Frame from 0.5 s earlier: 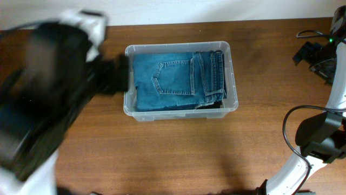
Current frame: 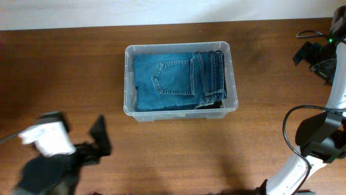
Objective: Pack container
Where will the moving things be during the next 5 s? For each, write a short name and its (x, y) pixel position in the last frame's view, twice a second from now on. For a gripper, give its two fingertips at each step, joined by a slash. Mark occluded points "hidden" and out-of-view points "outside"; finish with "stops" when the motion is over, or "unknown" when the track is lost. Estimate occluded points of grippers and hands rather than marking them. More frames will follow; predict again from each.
robot's left gripper: (66, 120)/(104, 115) (100, 127)/(131, 124) (109, 118)/(138, 122) (92, 118)/(123, 121) (82, 122)/(113, 121) (85, 125)/(114, 125) stops
robot's right gripper: (298, 64)/(323, 81) (298, 64)/(324, 81) (298, 64)/(323, 81) (298, 64)/(323, 81) (298, 64)/(323, 81) (298, 64)/(323, 81) (298, 64)/(323, 81) (298, 64)/(323, 81) (290, 48)/(322, 64) (288, 63)/(319, 78) (261, 101)/(286, 107)

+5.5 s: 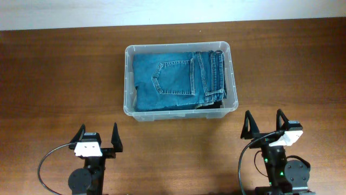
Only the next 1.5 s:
robot's right gripper: (248, 111)/(276, 110) (247, 114)/(273, 113) (246, 117)/(271, 117) (246, 117)/(271, 117)

